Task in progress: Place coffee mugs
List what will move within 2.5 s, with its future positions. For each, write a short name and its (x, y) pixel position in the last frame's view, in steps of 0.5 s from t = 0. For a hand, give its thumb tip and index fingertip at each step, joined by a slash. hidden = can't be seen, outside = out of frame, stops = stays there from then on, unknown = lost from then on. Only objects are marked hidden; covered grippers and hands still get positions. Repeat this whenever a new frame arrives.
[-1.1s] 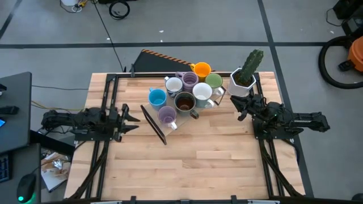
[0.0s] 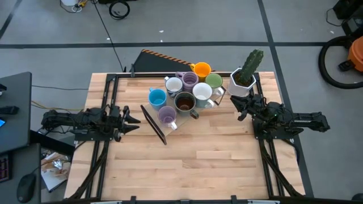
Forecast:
human hand: outside outside outside outside (0, 203)/(2, 191) (5, 202)/(15, 182)

